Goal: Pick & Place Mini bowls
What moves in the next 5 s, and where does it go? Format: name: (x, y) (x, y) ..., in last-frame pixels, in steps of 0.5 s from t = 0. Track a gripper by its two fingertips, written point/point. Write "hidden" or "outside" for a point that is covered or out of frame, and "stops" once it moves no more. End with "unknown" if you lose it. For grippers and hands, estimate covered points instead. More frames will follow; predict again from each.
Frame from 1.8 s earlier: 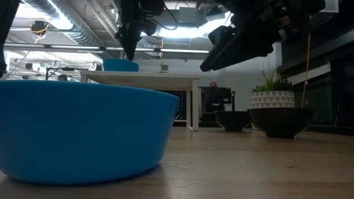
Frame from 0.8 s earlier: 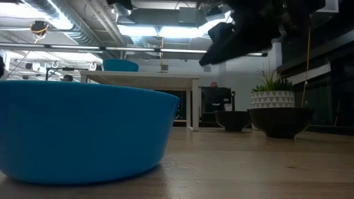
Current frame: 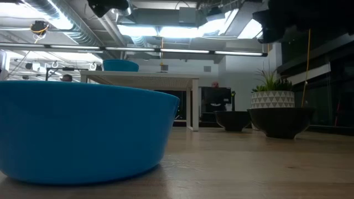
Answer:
blue mini bowl: hidden hidden hidden hidden hidden hidden hidden hidden hidden (116, 52) (160, 1)
robot's left gripper: (126, 7)/(126, 7) (131, 24)/(131, 24) (130, 40)/(130, 40) (98, 48)/(98, 47) (83, 55)/(81, 54) (80, 100)/(68, 97) (72, 128)/(56, 128) (64, 125)/(63, 125) (63, 108)/(62, 108) (96, 44)/(96, 44) outside
robot's right gripper: (265, 6)/(252, 17) (295, 17)/(278, 26) (275, 57)/(269, 60) (273, 77)/(269, 78) stops

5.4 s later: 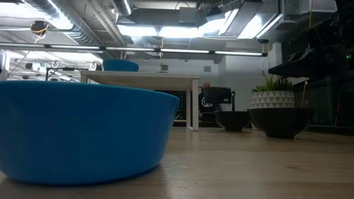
blue mini bowl: hidden hidden hidden hidden hidden (127, 40) (122, 53) (120, 54) (121, 56) (122, 59) (122, 61)
robot's left gripper: outside outside outside outside (133, 19)/(134, 19) (131, 40)/(131, 40) (124, 52)/(124, 52) (124, 53)/(124, 53) (126, 54)/(126, 54) (127, 62)/(127, 62) (125, 62)/(125, 62)

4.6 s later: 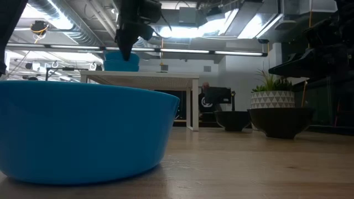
blue mini bowl: (83, 131) (83, 131) (83, 131) (83, 131) (83, 131) (83, 131) (83, 131) (83, 131) (83, 131) (90, 129) (108, 125)
robot's left gripper: (126, 62)/(127, 62) (125, 62)/(126, 61) (130, 48)/(131, 46) (136, 39)/(136, 39) outside outside outside outside (50, 76)/outside (25, 113)/outside (12, 98)/(10, 97)

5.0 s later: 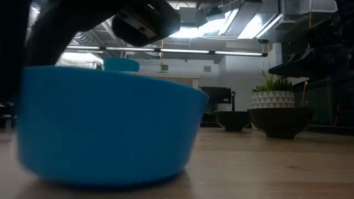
blue mini bowl: (108, 125) (135, 73) (149, 1) hidden hidden hidden (124, 5) (128, 28) (123, 47) (124, 54) (124, 59)
robot's left gripper: (12, 98)/(10, 97) (84, 48)/(83, 47) outside outside outside outside outside (132, 23)/(132, 23) (128, 41)/(128, 41) (129, 51)/(129, 51) (130, 54)/(130, 54)

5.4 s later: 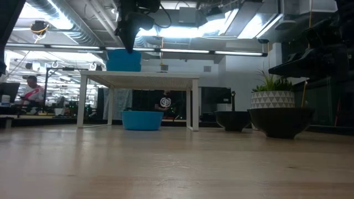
robot's left gripper: (130, 54)/(130, 54) (129, 54)/(131, 53) (130, 48)/(131, 47) (132, 48)/(132, 48) (141, 32)/(141, 32) (144, 13)/(144, 13) (144, 16)/(144, 16) (138, 54)/(138, 54) (128, 81)/(128, 81) (125, 99)/(125, 99) (135, 105)/(134, 108)

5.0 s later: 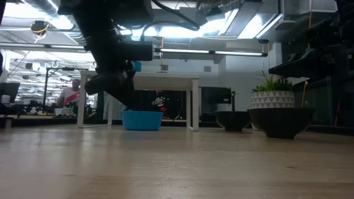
blue mini bowl: (142, 121) (142, 121) (140, 119) (143, 118) (161, 101) (174, 57) (166, 14) (149, 3) (138, 4) (132, 12) (130, 23)
robot's left gripper: (135, 105)/(134, 108) (139, 105)/(139, 112) (138, 115)/(138, 121) (140, 120)/(140, 121) (155, 103)/(155, 103) (165, 33)/(165, 33) outside outside (144, 3)/(144, 3) (140, 10)/(140, 10) (138, 28)/(138, 28)

